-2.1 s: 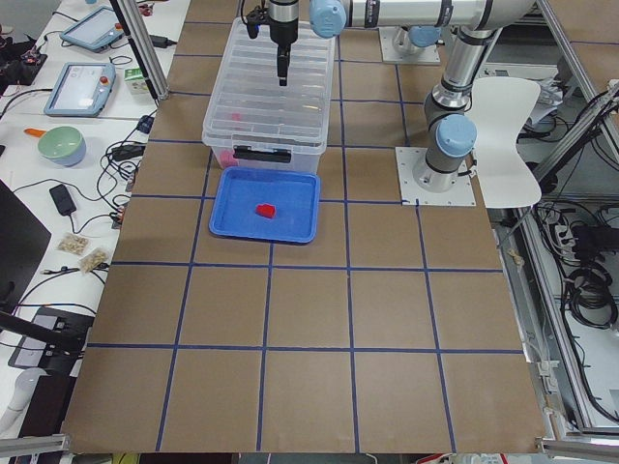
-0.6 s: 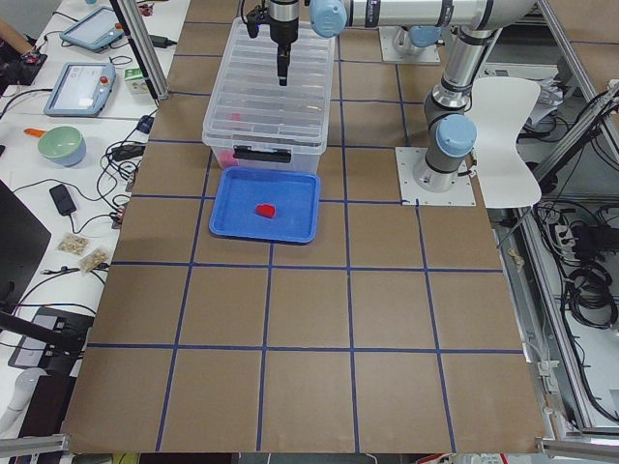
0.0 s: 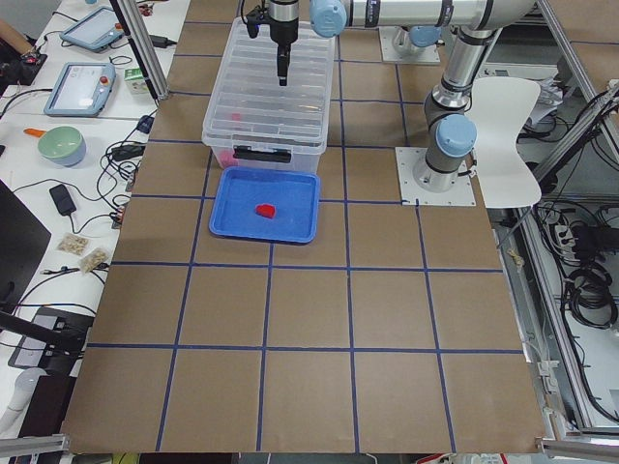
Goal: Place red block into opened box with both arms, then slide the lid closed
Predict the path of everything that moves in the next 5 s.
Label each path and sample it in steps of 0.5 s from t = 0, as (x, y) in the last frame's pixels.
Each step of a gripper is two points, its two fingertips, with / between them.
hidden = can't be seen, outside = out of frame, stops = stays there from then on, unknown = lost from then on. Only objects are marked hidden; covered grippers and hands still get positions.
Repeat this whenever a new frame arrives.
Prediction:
red block: (265, 210) (265, 210) (265, 210) (265, 210) (265, 210) (265, 210) (265, 210) (265, 210) (265, 210) (266, 211) (265, 194)
clear ribbed plastic lid: (274, 83) (274, 83) (274, 83) (274, 82) (274, 77) (276, 68) (277, 61) (279, 54) (279, 48) (280, 42) (280, 42)
robot's left gripper: (284, 86)/(286, 68) (284, 86)/(286, 69) (283, 87)/(286, 69) (277, 116)/(281, 96) (271, 162)/(278, 138) (263, 192)/(272, 168) (258, 212)/(269, 189) (263, 218)/(274, 195) (265, 223)/(274, 201) (265, 220)/(272, 204) (266, 214)/(269, 206)
robot's right gripper: (292, 14)/(294, 1) (290, 21)/(292, 8) (289, 25)/(291, 13) (288, 26)/(290, 13) (288, 21)/(290, 9) (289, 16)/(290, 4) (289, 12)/outside (291, 8)/outside (292, 3)/outside outside outside

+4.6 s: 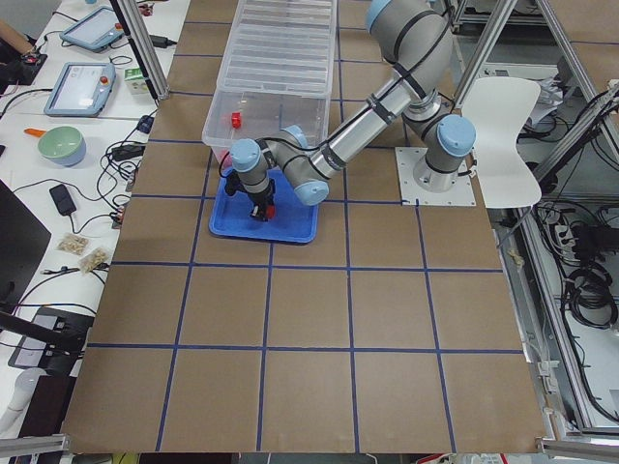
red block: (266, 211) (265, 192) (264, 173) (263, 154) (270, 117) (273, 114) (279, 123) (282, 131) (283, 137) hidden hidden
robot's left gripper: (266, 219)/(272, 204) (266, 214)/(269, 205) (263, 199)/(267, 190) (262, 160)/(266, 152) (269, 122)/(272, 115) (275, 119)/(277, 111) (279, 130)/(281, 123) (284, 138)/(286, 130) (284, 145)/(286, 138) (285, 150)/(286, 143) (285, 153)/(287, 146)

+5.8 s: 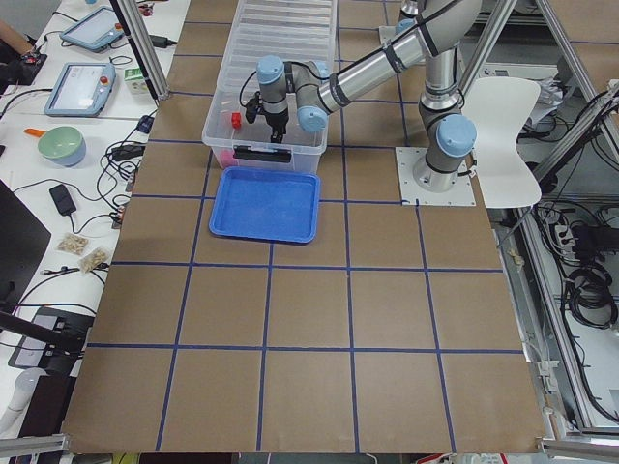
clear ribbed plastic lid: (280, 42) (280, 42) (280, 42) (280, 42) (280, 42) (280, 42) (279, 50) (277, 57) (277, 63) (278, 67) (278, 72)
robot's left gripper: (281, 153)/(284, 137) (280, 130)/(283, 111) (279, 94)/(282, 75) (282, 79)/(285, 61) stops
robot's right gripper: outside outside outside outside outside outside outside (292, 6)/outside (287, 17)/(290, 4) stops

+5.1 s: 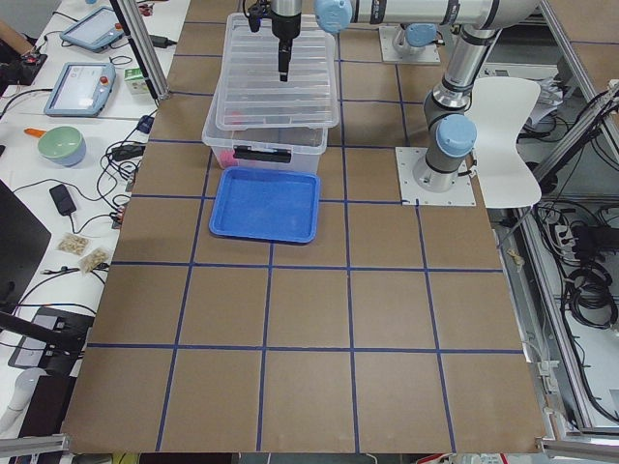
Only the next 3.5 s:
robot's right gripper: (285, 19)/(288, 6) (284, 19)/(287, 6) (283, 19)/(287, 7) (280, 13)/(284, 0) outside outside (283, 5)/outside (286, 7)/outside

